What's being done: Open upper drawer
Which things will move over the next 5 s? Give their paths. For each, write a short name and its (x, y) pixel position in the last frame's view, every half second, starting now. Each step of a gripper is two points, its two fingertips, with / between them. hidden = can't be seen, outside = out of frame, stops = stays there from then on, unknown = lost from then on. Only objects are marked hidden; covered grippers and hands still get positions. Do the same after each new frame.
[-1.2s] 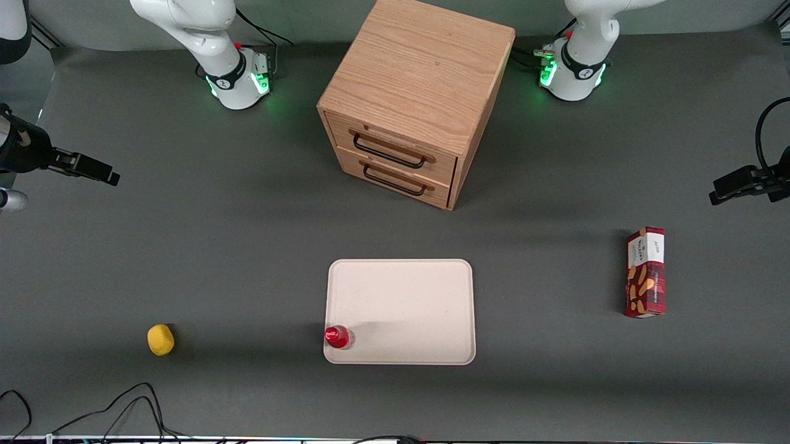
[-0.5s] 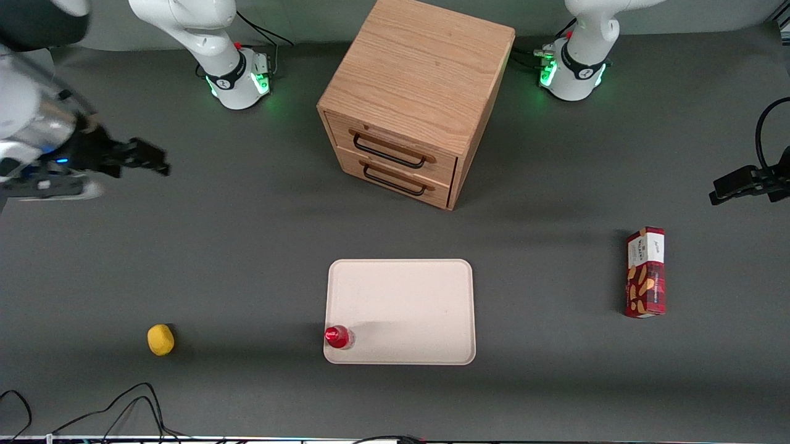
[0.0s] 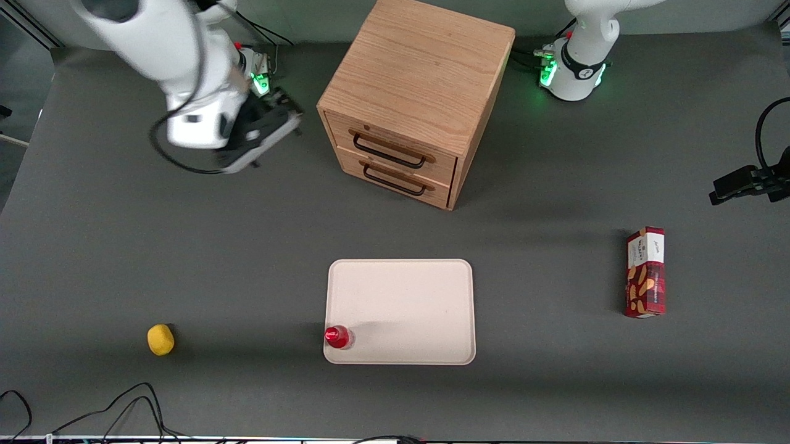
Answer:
wooden upper drawer with black handle: (410, 107) (410, 107) (410, 107) (410, 107) (410, 107) (409, 108) (407, 114) (405, 119) (400, 128) (395, 141) (389, 153)
gripper: (258, 162)/(297, 133) (322, 166)/(351, 130) (346, 171)/(370, 136) (358, 174)/(378, 139) (363, 182)/(382, 148) (369, 186)/(387, 152) (371, 189)/(389, 156) (364, 198)/(382, 164) (356, 214)/(375, 181) (347, 233)/(367, 198) (341, 245)/(361, 211)

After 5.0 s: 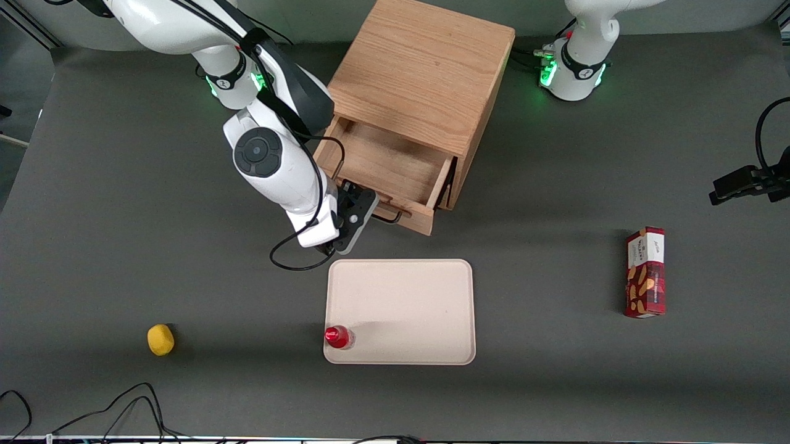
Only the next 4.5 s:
wooden upper drawer with black handle: (389, 153) (381, 170) (375, 183) (373, 188) (370, 195) stops
gripper: (341, 245)/(361, 211) (325, 261)/(347, 227) (314, 275)/(338, 241) (312, 281)/(338, 247) (310, 289)/(336, 256) (304, 293)/(330, 260) (310, 287)/(336, 253) (308, 268)/(333, 232) (178, 255)/(221, 222) (101, 185)/(148, 177)

